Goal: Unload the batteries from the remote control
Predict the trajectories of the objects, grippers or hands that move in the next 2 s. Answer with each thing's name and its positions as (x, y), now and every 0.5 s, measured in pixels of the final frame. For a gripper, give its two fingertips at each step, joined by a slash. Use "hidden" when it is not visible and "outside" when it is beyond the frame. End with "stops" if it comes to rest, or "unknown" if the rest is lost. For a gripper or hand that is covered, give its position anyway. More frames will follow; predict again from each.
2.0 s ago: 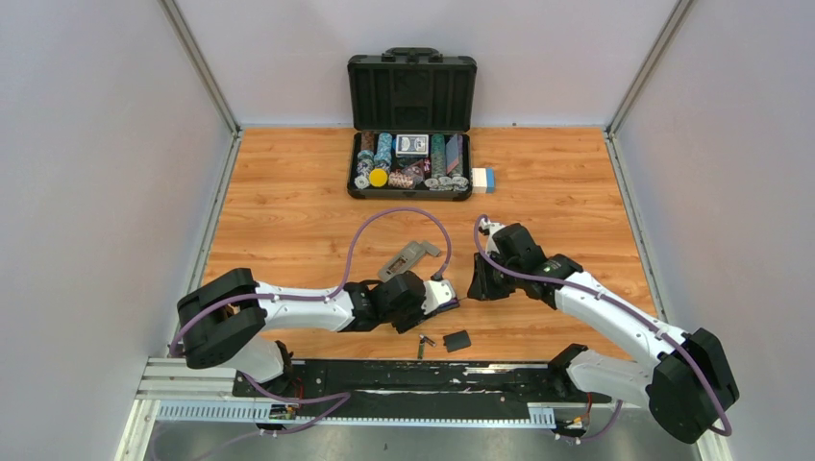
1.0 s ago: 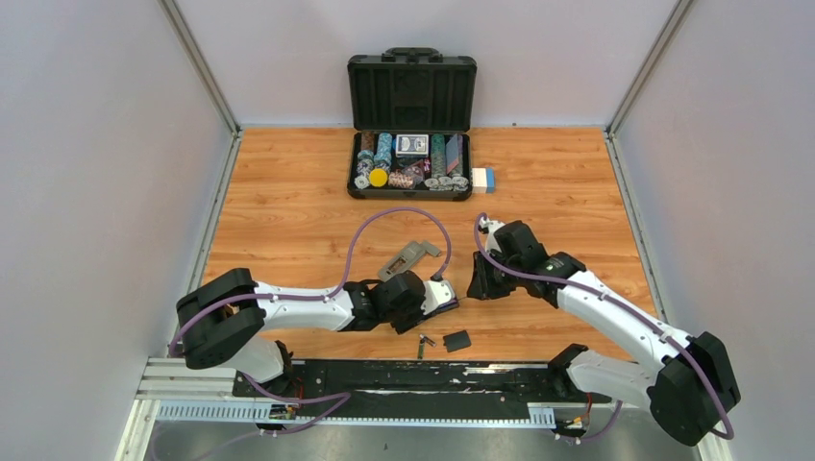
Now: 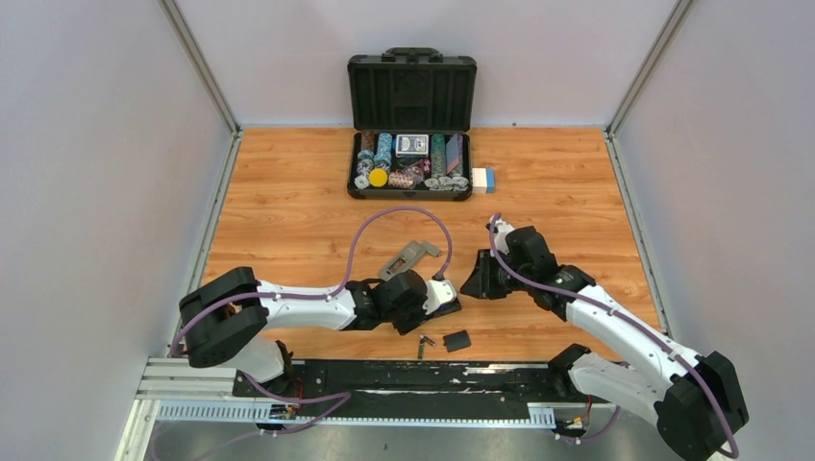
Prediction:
small screwdriver: (467, 292) (470, 293) (488, 285) (504, 306) (502, 306)
robot's left gripper: (414, 310)/(420, 323) (417, 311)/(423, 324) (410, 300)/(426, 331) (390, 262)/(417, 284) (355, 249)/(387, 254)
robot's right gripper: (461, 290)/(465, 290) (461, 293)/(465, 292) (487, 277)/(492, 277) (495, 289)/(508, 294) (490, 274)/(519, 283)

